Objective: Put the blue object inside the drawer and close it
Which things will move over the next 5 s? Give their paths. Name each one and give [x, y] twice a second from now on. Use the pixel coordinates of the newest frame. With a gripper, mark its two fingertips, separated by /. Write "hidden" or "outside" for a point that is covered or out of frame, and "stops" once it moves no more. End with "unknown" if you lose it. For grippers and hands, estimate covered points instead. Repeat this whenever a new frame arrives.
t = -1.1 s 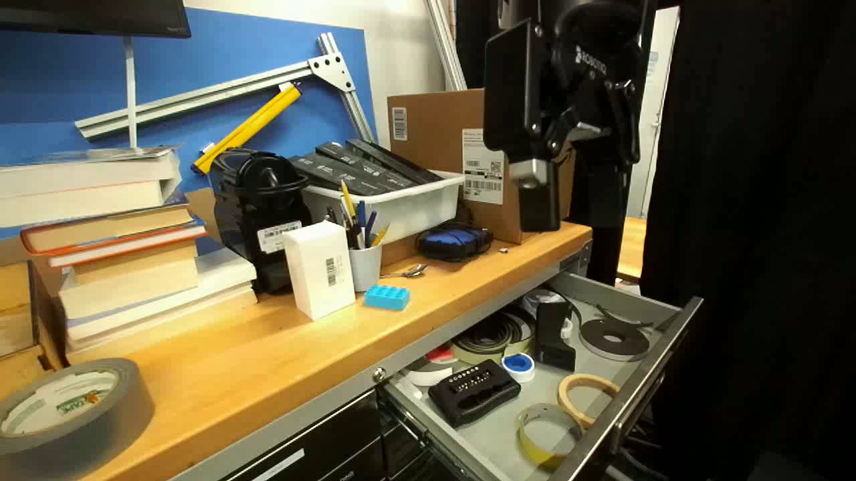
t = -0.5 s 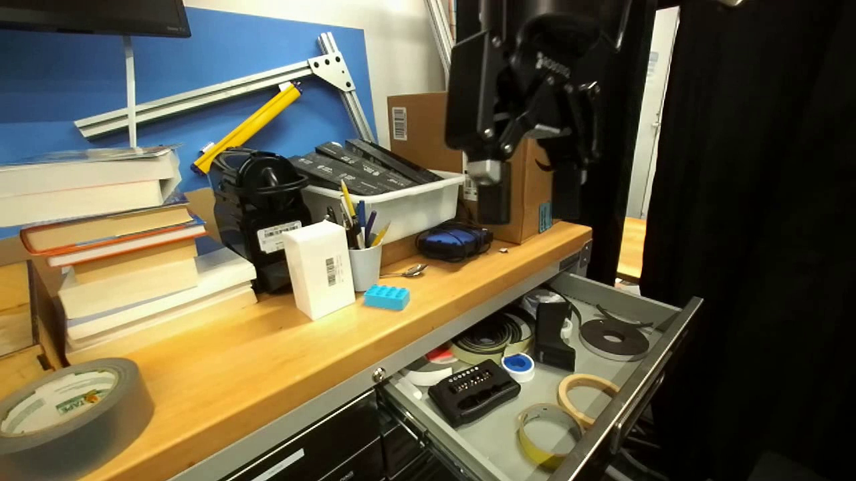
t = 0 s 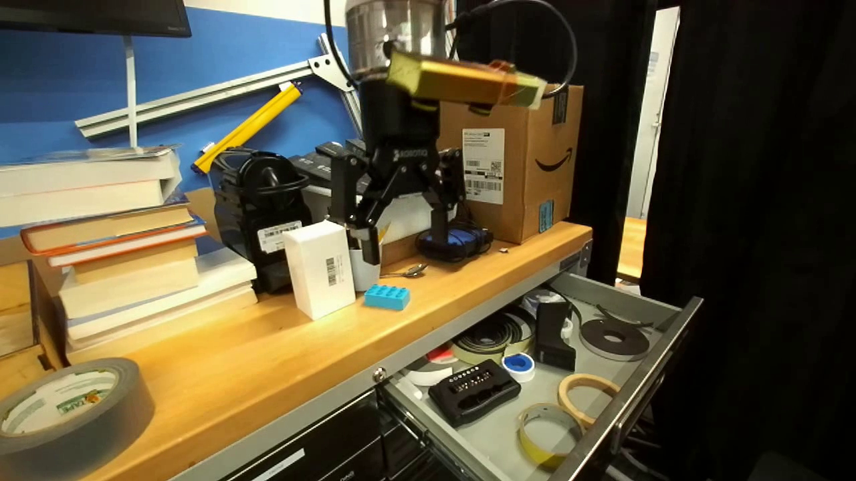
blue toy brick: [387, 298] [387, 298] [387, 298] [395, 297] [422, 298] [492, 343] [528, 395] [528, 402] [521, 398] [488, 375] hidden
grey metal drawer with black front: [546, 379] [546, 379] [546, 379] [546, 379] [546, 379] [546, 379] [546, 379] [544, 379] [539, 377] [517, 366] [494, 349]
gripper: [439, 242]/[377, 261] [424, 260]/[371, 281] [427, 282]/[377, 302] [416, 290]/[384, 302] [426, 301]/[406, 307] [512, 323]/[489, 329] [580, 369]/[526, 381] [709, 412]/[647, 435] outside [590, 441]/[521, 455] [505, 405]/[443, 418]

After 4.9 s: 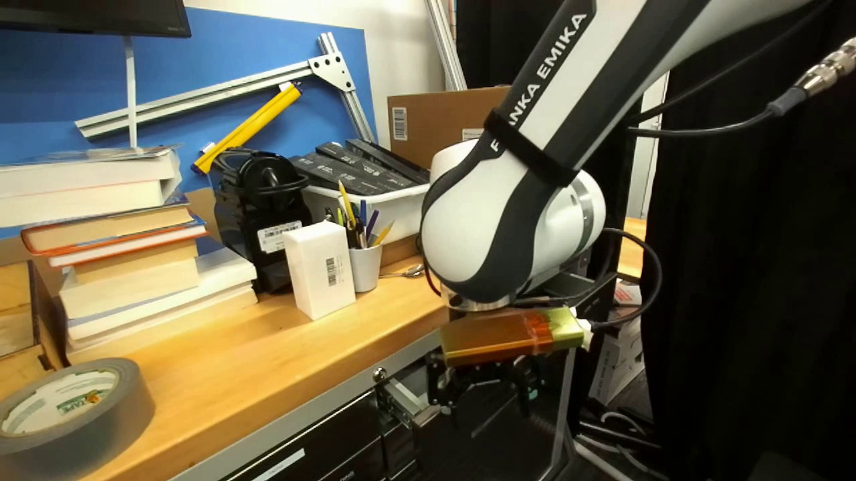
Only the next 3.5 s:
gripper: [523, 414]/[459, 427] [484, 374]/[423, 384] [463, 389]/[399, 398] [482, 460]/[417, 477] [510, 400]/[454, 408] [490, 403]/[434, 405] [464, 421]/[397, 432] [450, 379]/[382, 407]

